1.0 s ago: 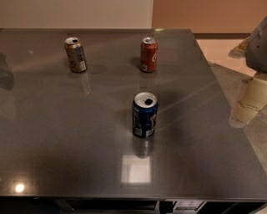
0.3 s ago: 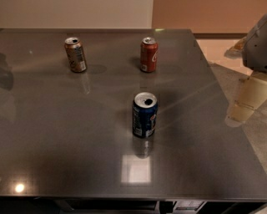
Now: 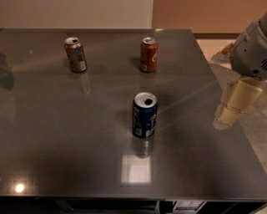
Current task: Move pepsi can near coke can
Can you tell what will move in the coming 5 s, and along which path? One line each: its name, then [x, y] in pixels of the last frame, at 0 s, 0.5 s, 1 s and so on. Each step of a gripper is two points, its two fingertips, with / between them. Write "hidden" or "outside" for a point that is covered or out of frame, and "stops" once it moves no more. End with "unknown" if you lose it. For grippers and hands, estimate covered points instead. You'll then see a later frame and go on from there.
blue pepsi can: [145, 115] [145, 115] [145, 115] [145, 115] [145, 115] [145, 115] [145, 115] [146, 102] [149, 87] [152, 78] [156, 72]
robot gripper: [220, 126]/[213, 60] [195, 133]/[188, 67] [172, 140]/[165, 74] [160, 145]/[154, 81] [151, 147]/[146, 84] [143, 136]/[141, 92] [140, 122]/[141, 98] [140, 108]/[144, 85] [142, 91]/[148, 69] [145, 80]/[152, 61] [149, 74]/[156, 58]

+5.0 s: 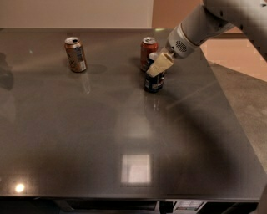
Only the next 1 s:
blue pepsi can: [156, 72] [158, 68] [159, 66]
robot gripper: [149, 74]/[156, 58] [152, 69]/[159, 55] [152, 67]/[159, 53]

